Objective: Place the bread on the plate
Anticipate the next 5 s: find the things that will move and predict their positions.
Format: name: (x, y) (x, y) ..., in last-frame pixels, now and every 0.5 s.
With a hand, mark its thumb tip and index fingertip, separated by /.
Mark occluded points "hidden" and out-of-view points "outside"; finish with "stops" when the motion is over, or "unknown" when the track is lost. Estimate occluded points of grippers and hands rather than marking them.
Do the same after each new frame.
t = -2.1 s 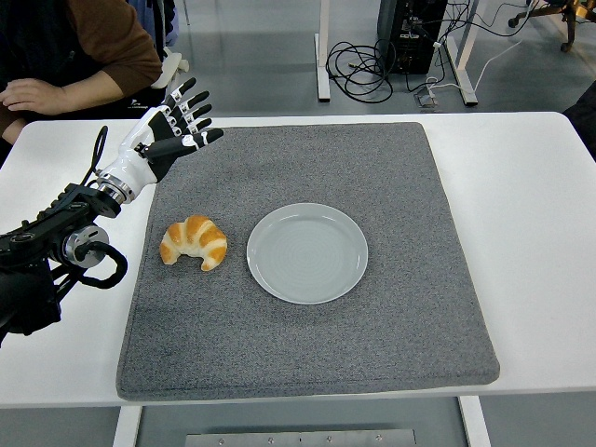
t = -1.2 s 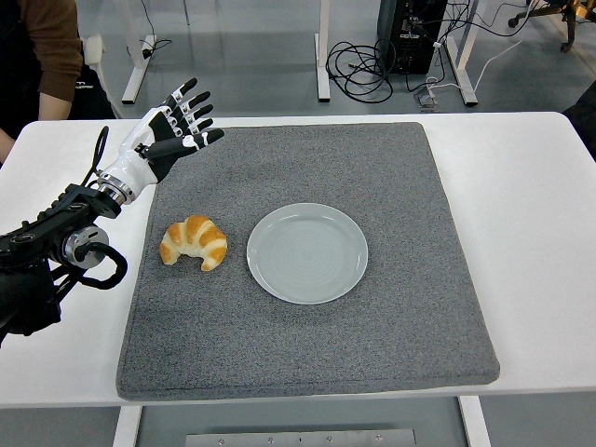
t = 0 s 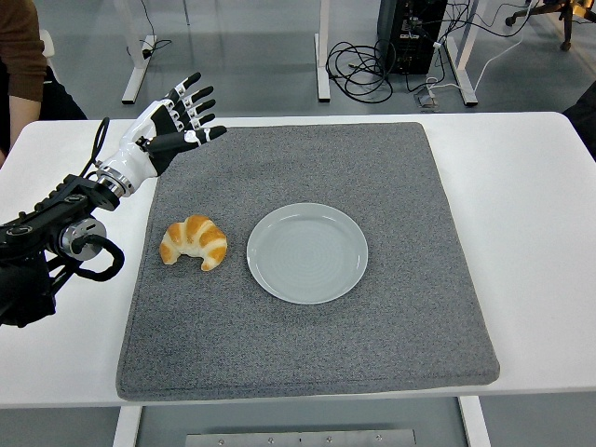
croissant: (194, 241) (194, 241) (194, 241) (194, 241) (194, 241) (194, 241) (194, 241) (195, 241) (196, 238) (197, 229) (193, 217)
white and black robot hand: (224, 129)/(198, 75) (227, 128)/(214, 60) (222, 210)/(248, 124) (198, 248)/(236, 167) (190, 264)/(228, 186) (194, 265)/(227, 190) (199, 265)/(230, 192) (202, 263)/(234, 193) (204, 257)/(232, 215) (206, 248)/(229, 221) (201, 235)/(225, 209)

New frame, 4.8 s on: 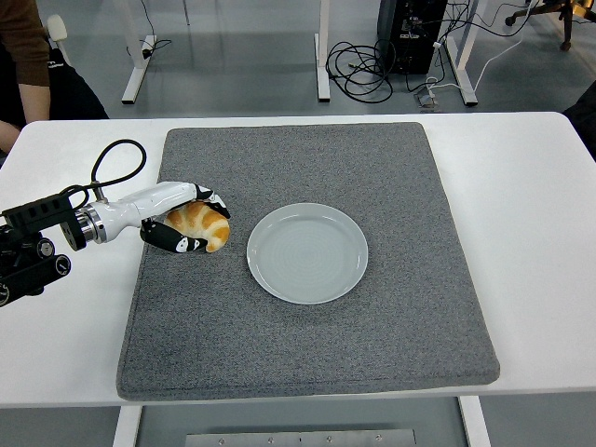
croissant: (197, 224) (185, 204) (212, 158) (288, 160) (315, 199) (312, 229) (313, 243) (307, 248) (304, 250) (300, 250) (295, 247)
white and black robot hand: (206, 243)/(229, 217) (194, 223)/(217, 197) (221, 178)/(248, 152) (295, 180)/(326, 157) (320, 216)/(352, 196) (317, 243)/(348, 224) (318, 257)/(347, 238) (313, 263)/(340, 243) (311, 265)/(337, 245) (308, 265)/(334, 244) (304, 262)/(331, 237)

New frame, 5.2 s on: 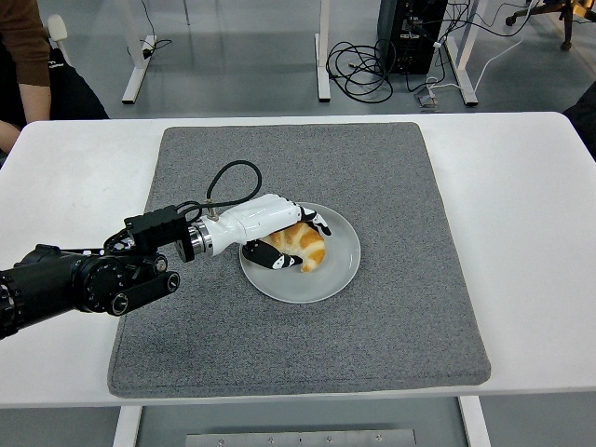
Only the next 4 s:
croissant: (292, 245) (288, 236) stops
white and black robot hand: (302, 261)/(330, 234) (298, 253)/(329, 218) (294, 258)/(331, 205) (294, 223)/(321, 160) (294, 169)/(298, 96) (266, 125)/(252, 53) (250, 137)/(233, 76) (242, 169)/(225, 114) (237, 182)/(218, 127)

